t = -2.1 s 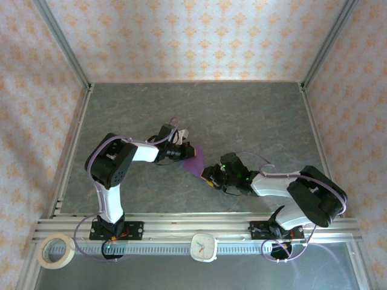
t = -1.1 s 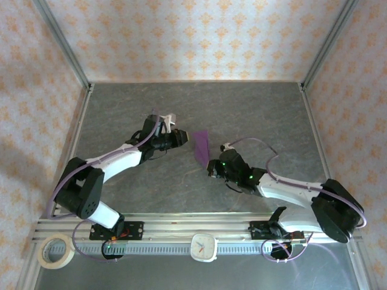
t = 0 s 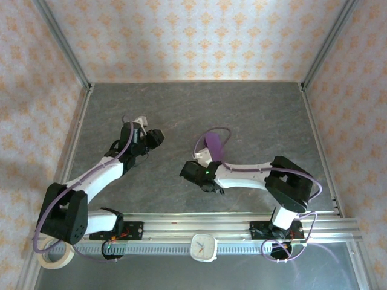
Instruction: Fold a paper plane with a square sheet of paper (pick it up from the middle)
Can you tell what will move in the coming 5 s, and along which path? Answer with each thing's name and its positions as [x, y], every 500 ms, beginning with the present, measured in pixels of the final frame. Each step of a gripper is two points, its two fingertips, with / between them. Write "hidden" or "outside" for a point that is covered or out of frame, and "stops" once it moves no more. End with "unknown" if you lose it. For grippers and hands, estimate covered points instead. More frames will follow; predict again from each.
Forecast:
purple folded paper: [213, 150] [208, 153] [208, 153] [209, 157] [210, 163] stops
robot's left gripper: [159, 136]/[162, 134] [158, 141]/[161, 139] [166, 145]/[168, 143] [168, 146]/[171, 144] [170, 147]/[173, 146] [193, 148]/[194, 148] [205, 154]/[206, 154] [204, 157]/[204, 157] stops
robot's right gripper: [213, 168]/[215, 167] [202, 155]/[211, 154] [211, 160]/[212, 160] [210, 165]/[210, 166] [204, 170]/[204, 171] [225, 152]/[228, 158] [220, 158]/[224, 162] [217, 164]/[222, 168] [216, 163]/[220, 167] [213, 159]/[217, 163] [211, 159]/[215, 163]

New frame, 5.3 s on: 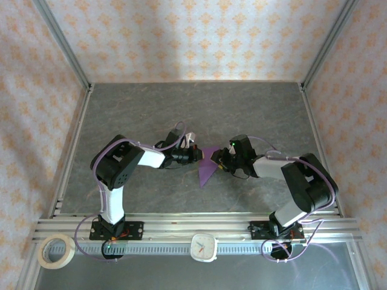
robot's left gripper: [203, 156]/[203, 156] [203, 156]/[203, 156] [203, 156]/[203, 156] [203, 156]/[203, 156] [203, 156]/[203, 156] [200, 153]/[203, 152] [193, 151]/[196, 150] [189, 152]/[192, 152] [188, 152]/[193, 153] [199, 168]/[207, 174] [199, 170]/[205, 175]
robot's right gripper: [211, 159]/[215, 162] [210, 159]/[214, 162] [211, 156]/[215, 159] [211, 156]/[214, 157] [213, 157]/[213, 157] [215, 156]/[215, 156] [218, 154]/[218, 154] stops

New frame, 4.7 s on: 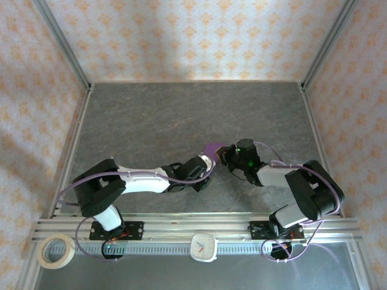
purple folded paper: [212, 157] [212, 157] [212, 157] [213, 158] [215, 159] [217, 159] [219, 159] [221, 159] [222, 159] [226, 159] [227, 159]
robot's left gripper: [200, 171]/[208, 178] [199, 170]/[204, 174] [201, 171]/[203, 173] [202, 172]/[202, 172] [204, 173]/[204, 173] [208, 175]/[208, 176] [212, 174]/[212, 174] [212, 174]/[212, 174] [211, 174]/[211, 174] [216, 174]/[216, 174] [217, 175]/[217, 175]
robot's right gripper: [216, 152]/[216, 152] [216, 152]/[216, 152] [216, 152]/[216, 152] [220, 146]/[223, 150] [236, 147]/[239, 151] [236, 149]/[239, 153] [233, 155]/[235, 158] [234, 153]/[236, 156] [233, 155]/[235, 158] [230, 161]/[230, 162] [227, 162]/[227, 162]

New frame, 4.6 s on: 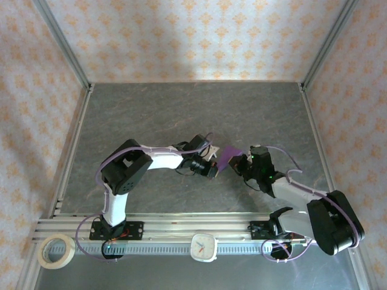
robot's left gripper: [216, 174]/[216, 174] [217, 175]/[217, 175] [218, 174]/[218, 174] [218, 174]/[218, 174] [218, 173]/[218, 173] [216, 174]/[218, 173] [216, 175]/[217, 175] [214, 176]/[215, 176] [212, 176]/[214, 177] [219, 165]/[219, 165] [226, 172]/[226, 172]

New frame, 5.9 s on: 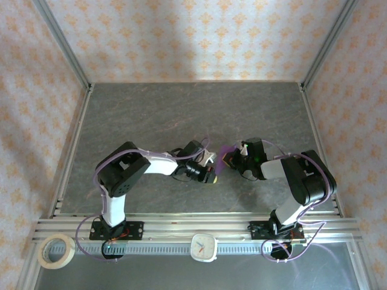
robot's left gripper: [216, 181]/[216, 181] [216, 173]/[216, 173] [220, 170]/[220, 170] [215, 172]/[215, 172] [214, 173]/[215, 173] [214, 173]/[214, 173] [214, 162]/[214, 162] [218, 169]/[218, 169] stops
robot's right gripper: [223, 159]/[223, 159] [223, 159]/[223, 159] [223, 159]/[223, 159] [227, 147]/[227, 147] [221, 160]/[221, 160] [227, 153]/[227, 153] [224, 158]/[224, 158] [221, 161]/[221, 161] [221, 161]/[221, 161] [224, 159]/[224, 159] [231, 153]/[231, 153]

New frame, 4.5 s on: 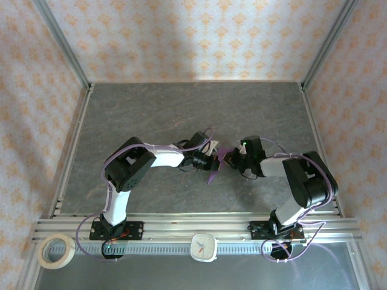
purple folded paper: [220, 161] [220, 160] [219, 160] [219, 161] [218, 162] [217, 162] [218, 162] [218, 162] [218, 162] [215, 158] [209, 151]
robot's left gripper: [218, 168]/[218, 168] [218, 168]/[218, 168] [218, 168]/[218, 168] [217, 168]/[217, 168] [217, 168]/[217, 168] [208, 154]/[211, 154] [206, 162]/[210, 161] [208, 162]/[213, 161] [212, 163]/[216, 163] [214, 163]/[214, 163] [201, 148]/[201, 148]
robot's right gripper: [224, 159]/[224, 159] [231, 153]/[231, 153] [225, 157]/[225, 157] [233, 149]/[233, 149] [240, 143]/[240, 144] [229, 162]/[231, 165] [227, 161]/[230, 164] [227, 161]/[229, 164] [227, 162]/[229, 165] [227, 159]/[230, 162] [213, 151]/[217, 155]

